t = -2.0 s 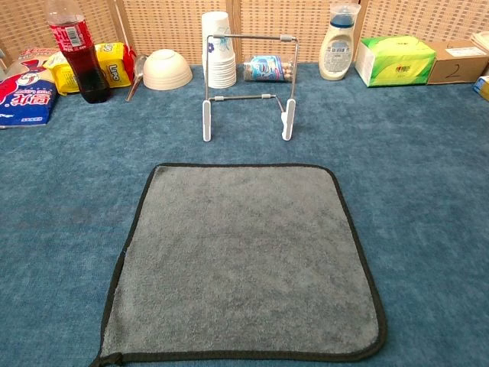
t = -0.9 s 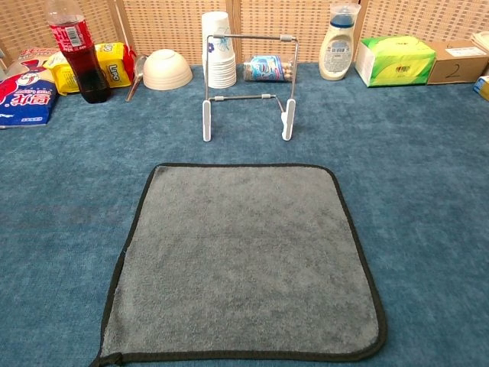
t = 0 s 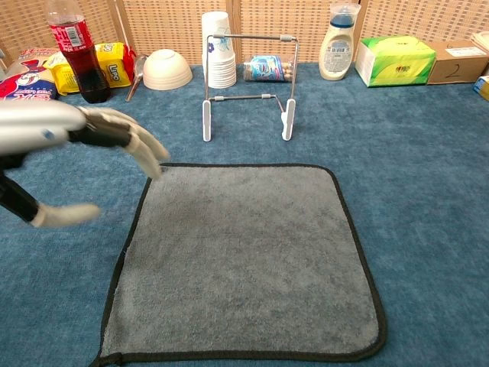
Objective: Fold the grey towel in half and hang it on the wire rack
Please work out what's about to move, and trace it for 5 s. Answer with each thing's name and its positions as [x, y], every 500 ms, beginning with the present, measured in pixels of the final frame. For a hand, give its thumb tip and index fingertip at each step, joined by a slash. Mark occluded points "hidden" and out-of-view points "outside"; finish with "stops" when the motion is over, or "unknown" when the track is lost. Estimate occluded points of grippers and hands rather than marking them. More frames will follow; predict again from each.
left robot hand: [98, 211]/[158, 177] [166, 272]/[244, 219] [206, 304]/[283, 245] [239, 320]/[303, 250] [248, 324]/[308, 255] [248, 344]/[310, 274] [243, 351]/[303, 284] [244, 359]/[307, 297] [235, 323]/[309, 274] [236, 308]/[304, 255] [238, 310]/[264, 290]

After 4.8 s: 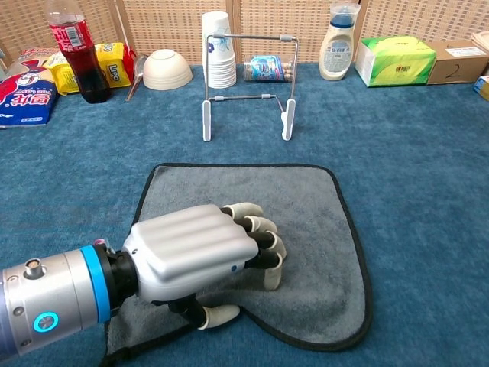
grey and blue towel: [240, 255] [239, 256] [239, 253] [238, 241] [231, 219] [236, 211] [238, 207] stops
left robot hand: [238, 310]/[270, 288] [236, 309]/[254, 293] [240, 292]/[248, 281] [247, 250]/[253, 239] [239, 192]/[245, 180] [246, 182]/[251, 172] [242, 184]/[249, 171] [238, 183]/[259, 155] [235, 181]/[271, 137] [238, 174]/[276, 128] [215, 191]/[257, 148]

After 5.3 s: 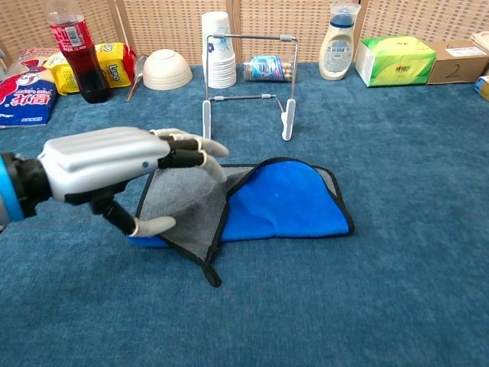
left robot hand: [174, 222]/[224, 180] [166, 238]/[217, 200] [165, 250]/[216, 212] [178, 249]/[224, 216] [186, 247]/[219, 224] [184, 245]/[197, 235] [182, 221]/[188, 213] [168, 197]/[171, 187] [160, 178]/[160, 169] [158, 169]/[158, 160] [153, 167]/[152, 158]

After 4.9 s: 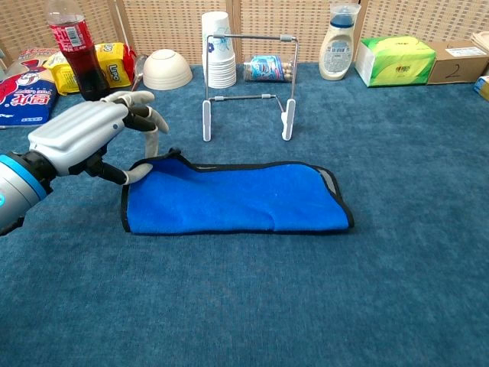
left robot hand: [151, 167]/[151, 158] [157, 171]/[157, 161] [156, 174]/[157, 160] [155, 180]/[173, 151] [156, 176]/[181, 137] [166, 173]/[193, 140] [155, 176]/[182, 148] [142, 167]/[172, 140] [83, 147]/[110, 111] [0, 142]/[11, 96] [0, 143]/[9, 96]
right robot hand: outside outside outside outside outside outside outside outside outside [452, 126]/[422, 131] [368, 157]/[352, 169]

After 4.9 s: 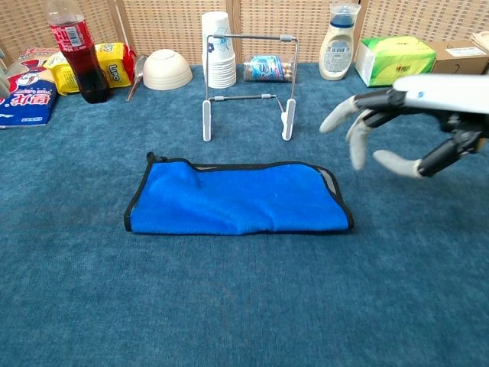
grey and blue towel: [237, 199] [237, 199] [237, 199] [237, 199] [237, 199] [240, 199] [243, 200] [243, 200] [244, 200] [249, 201] [249, 201]
left robot hand: [0, 144]/[8, 96] [0, 142]/[16, 93] [0, 143]/[22, 94] [0, 144]/[20, 96] [0, 145]/[18, 96] [0, 145]/[19, 95] [0, 145]/[22, 95] [0, 144]/[22, 94] [0, 143]/[22, 91] stops
right robot hand: [375, 154]/[358, 167] [339, 167]/[325, 177] [331, 186]/[303, 176] [327, 194]/[295, 184] [329, 198]/[294, 187] [342, 194]/[308, 182] [349, 189]/[314, 177] [354, 197]/[313, 183] [370, 219]/[325, 204] [385, 228]/[338, 214] [377, 212]/[330, 197]

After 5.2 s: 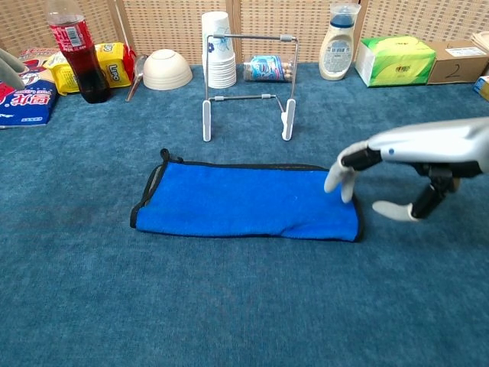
left robot hand: [0, 141]/[23, 88] [0, 143]/[24, 91] [0, 145]/[23, 94] [1, 155]/[35, 105] [18, 164]/[68, 114] [31, 174]/[86, 126] [92, 182]/[147, 145] [116, 190]/[171, 156] [116, 197]/[177, 160] [115, 202]/[178, 168] [116, 204]/[179, 172]
right robot hand: [374, 206]/[327, 190] [362, 184]/[319, 166] [370, 174]/[328, 154] [396, 146]/[352, 115] [487, 107]/[444, 64] outside outside outside outside outside outside

